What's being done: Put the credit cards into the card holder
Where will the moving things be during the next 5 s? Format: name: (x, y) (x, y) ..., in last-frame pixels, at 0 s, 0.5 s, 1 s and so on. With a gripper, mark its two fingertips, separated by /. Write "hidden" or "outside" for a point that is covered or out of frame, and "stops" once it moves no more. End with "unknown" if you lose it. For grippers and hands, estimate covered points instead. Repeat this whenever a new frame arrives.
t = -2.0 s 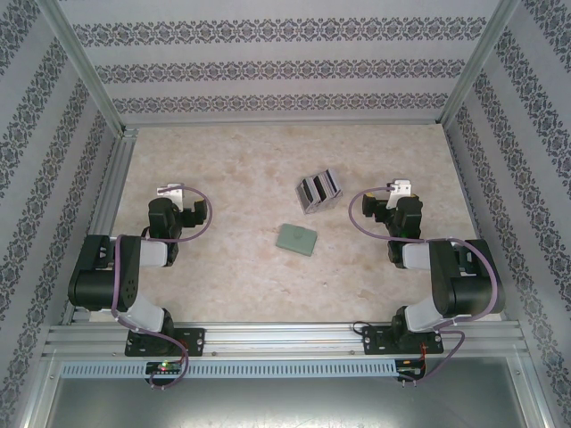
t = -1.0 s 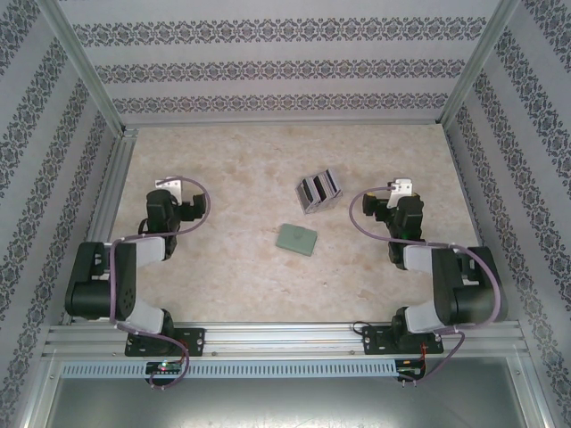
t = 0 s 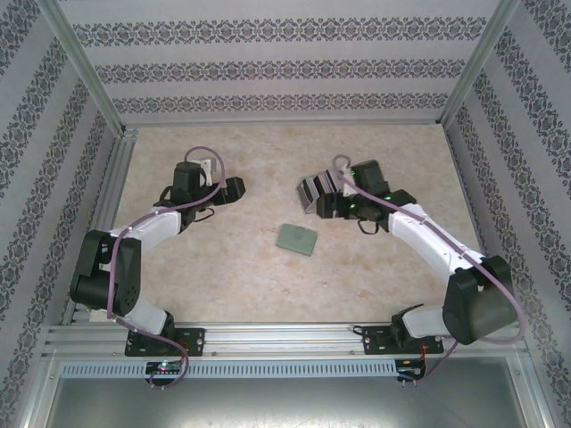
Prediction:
green card holder wallet: (296, 239) (296, 239) (296, 239) (296, 239) (296, 239) (296, 239) (297, 239) (300, 240) (300, 244) (302, 246) (305, 247)
robot's left gripper: (217, 189)/(242, 185) (223, 193)/(247, 190) (224, 198)/(248, 195) (239, 214)/(264, 211) (237, 217)/(263, 212) (238, 224)/(263, 218) (253, 234)/(274, 231) (266, 243)/(285, 241) (276, 241)/(294, 238) (279, 241)/(296, 236) (286, 242)/(298, 239)
robot's right gripper: (320, 207)/(343, 207) (298, 226)/(313, 222) (295, 230)/(309, 224) (293, 237)/(305, 231) (296, 234)/(302, 232) (295, 232)/(298, 231) (296, 231)/(299, 231) (304, 233)/(308, 233) (302, 237)/(305, 238) (297, 237)/(300, 238) (306, 239)/(309, 240)

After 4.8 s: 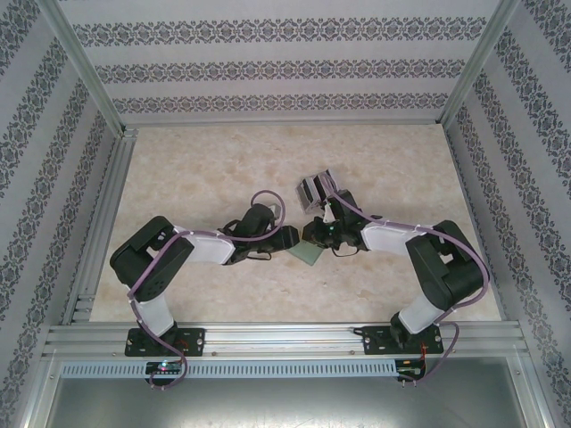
green card holder wallet: (305, 247) (306, 248) (307, 250) (281, 236) (266, 228) (263, 228) (263, 228) (262, 227) (259, 226) stops
robot's left gripper: (287, 241)/(298, 238) (283, 240)/(295, 239) (281, 235)/(294, 234) (261, 230)/(274, 227) (247, 229)/(265, 227) (255, 220)/(274, 221) (259, 223)/(278, 228) (258, 227)/(276, 233) (259, 226)/(271, 230) (262, 217)/(263, 218) (251, 215)/(263, 219)
robot's right gripper: (302, 237)/(305, 239) (320, 237)/(324, 238) (325, 254)/(329, 255) (294, 249)/(298, 250) (276, 232)/(279, 233) (286, 233)/(289, 234) (285, 231)/(288, 233) (287, 229)/(290, 231) (289, 230)/(292, 232) (290, 231)/(292, 232) (280, 226)/(289, 229)

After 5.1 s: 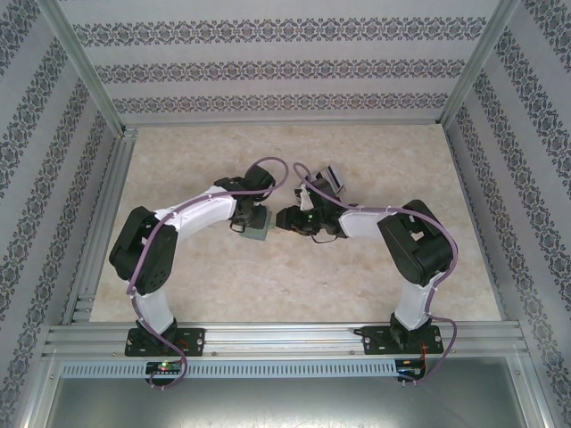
green card holder wallet: (257, 223) (259, 223) (260, 221) (261, 219) (262, 219) (267, 227) (271, 231) stops
robot's left gripper: (246, 219)/(258, 222) (235, 219)/(248, 219) (243, 218)/(261, 216) (251, 216)/(268, 214) (253, 218)/(259, 217) (250, 230)/(250, 230) (249, 238)/(249, 238) (252, 236)/(252, 236) stops
robot's right gripper: (276, 223)/(286, 227) (275, 223)/(281, 224) (278, 215)/(279, 215) (277, 211)/(278, 212) (279, 212)/(280, 212) (304, 226)/(309, 227) (297, 205)/(308, 207) (282, 229)/(293, 231) (274, 225)/(285, 226) (262, 218)/(271, 221) (277, 217)/(287, 220)

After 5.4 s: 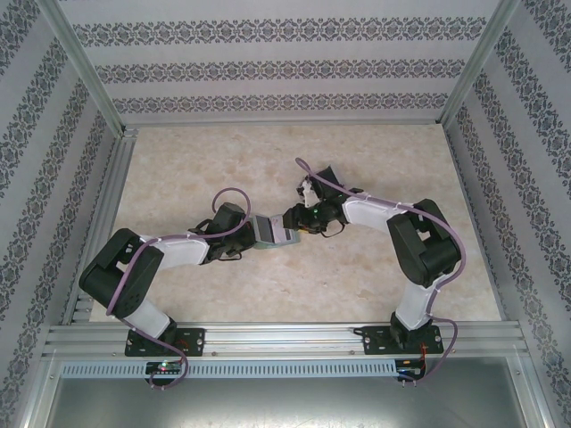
robot's left gripper: (254, 239)/(254, 238) (254, 239)/(254, 238) (257, 238)/(258, 238) (257, 238)/(260, 237) (244, 238)/(254, 234) (249, 225)/(259, 222) (257, 226)/(267, 223) (261, 206)/(270, 204) (253, 224)/(260, 222) (256, 239)/(263, 237) (258, 239)/(265, 237)
robot's right gripper: (285, 226)/(295, 228) (282, 228)/(293, 230) (271, 223)/(282, 225) (264, 225)/(274, 228) (269, 226)/(279, 229) (282, 222)/(293, 224) (290, 230)/(301, 232) (285, 237)/(296, 238) (287, 235)/(298, 237) (272, 213)/(283, 215) (270, 210)/(280, 211)

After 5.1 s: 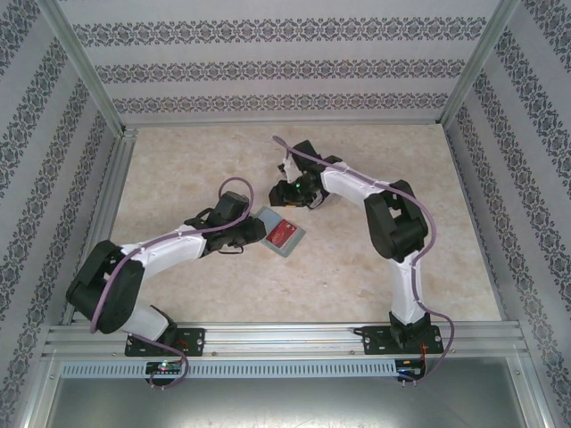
clear rack of cards: (322, 188) (322, 188) (323, 188) (323, 188) (325, 188) (325, 188) (325, 188) (325, 187) (330, 188) (339, 187) (342, 186)
red credit card: hidden hidden hidden hidden hidden hidden hidden (341, 172) (348, 163) (348, 178) (331, 195)
robot's left gripper: (256, 234)/(263, 232) (273, 198)/(282, 195) (299, 196)/(309, 193) (304, 197)/(314, 194) (305, 199)/(315, 196) (305, 199)/(315, 196) (305, 199)/(315, 196) (305, 199)/(315, 196) (311, 201)/(320, 197) (325, 201)/(335, 197) (317, 196)/(327, 193)
robot's right gripper: (273, 204)/(284, 205) (322, 159)/(334, 161) (337, 173)/(349, 176) (326, 172)/(338, 175) (325, 175)/(336, 178) (325, 175)/(337, 177) (327, 173)/(337, 175) (337, 173)/(338, 173) (349, 161)/(350, 161) (349, 176)/(350, 176) (336, 187)/(337, 187)

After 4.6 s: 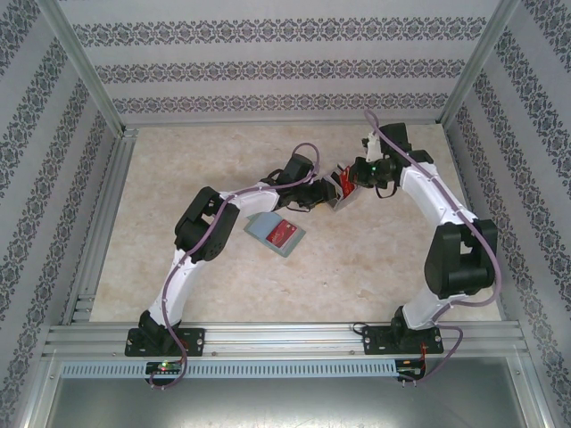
red credit card: (347, 182) (327, 198) (290, 240) (292, 239) (288, 224) (286, 220) (284, 219) (282, 218) (280, 219) stops
robot's left gripper: (326, 200)/(335, 196) (307, 190)/(317, 187) (276, 200)/(287, 196) (262, 207)/(272, 204) (251, 206)/(261, 203) (244, 225)/(251, 222) (245, 228)/(249, 227) stops
robot's right gripper: (350, 178)/(351, 178) (329, 195)/(330, 195) (288, 240)/(289, 241) (299, 236)/(299, 236) (292, 222)/(293, 222) (289, 217)/(290, 217) (286, 215)/(287, 216) (282, 215)/(283, 215) (279, 217)/(280, 218) (276, 218)/(277, 219) (278, 220)/(283, 220)

